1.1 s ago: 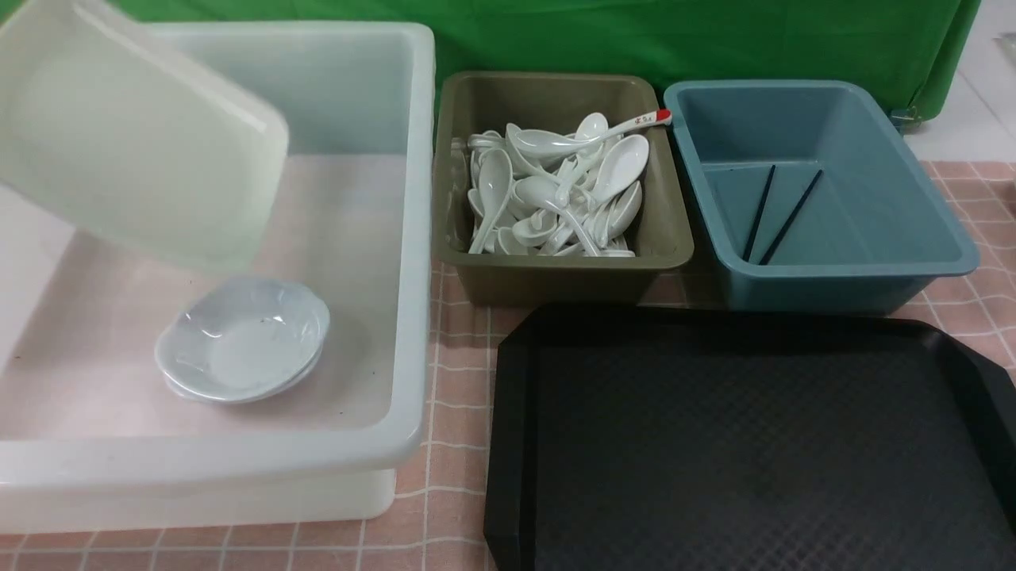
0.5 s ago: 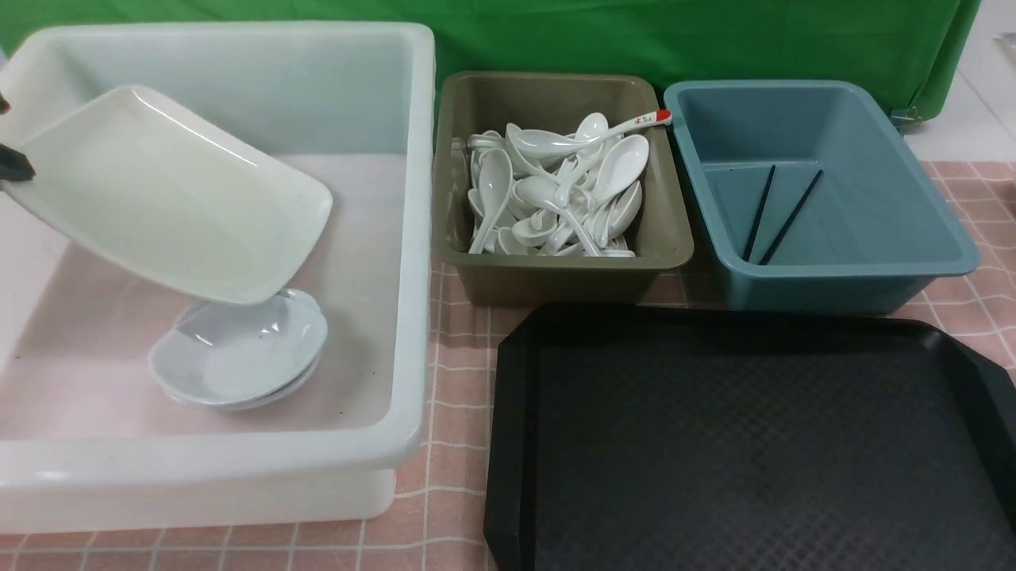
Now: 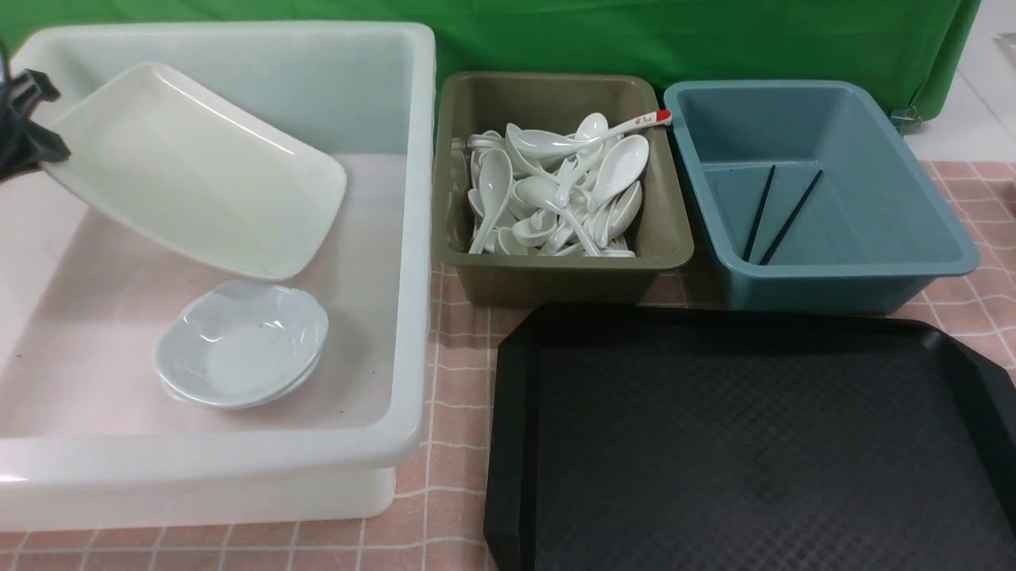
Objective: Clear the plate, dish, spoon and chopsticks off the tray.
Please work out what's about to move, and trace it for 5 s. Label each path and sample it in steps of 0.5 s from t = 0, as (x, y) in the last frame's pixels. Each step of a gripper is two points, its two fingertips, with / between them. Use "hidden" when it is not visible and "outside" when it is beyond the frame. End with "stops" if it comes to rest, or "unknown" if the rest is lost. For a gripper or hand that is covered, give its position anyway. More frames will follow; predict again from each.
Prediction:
white rectangular plate: (195, 171) (229, 192) (254, 211) (260, 216) stops
stacked small white dishes: (241, 344) (241, 346) (240, 347) (240, 347) (240, 347) (286, 352) (306, 354) stops
robot's left gripper: (61, 153)/(64, 151) (91, 203)/(97, 199) (72, 236)/(118, 220) (127, 289)/(127, 289) (133, 308)/(134, 308) (217, 368)/(218, 368) (189, 281)/(190, 281) (160, 232)/(161, 232) (162, 220)/(163, 220) (168, 209)/(169, 209) (173, 209)/(173, 209)
robot's right gripper: outside outside outside outside outside outside (1005, 447)/(1009, 447) outside outside outside outside

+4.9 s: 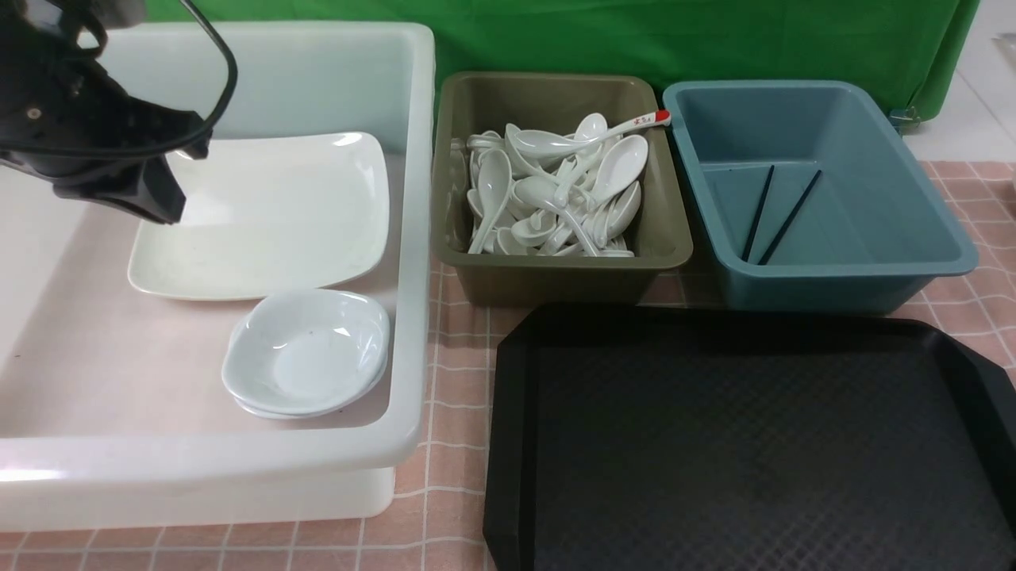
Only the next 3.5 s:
robot's left gripper: (172, 207)/(173, 207) (155, 229)/(156, 229) (50, 264)/(51, 264) (10, 375)/(11, 375) outside outside (19, 502)/(20, 502) outside

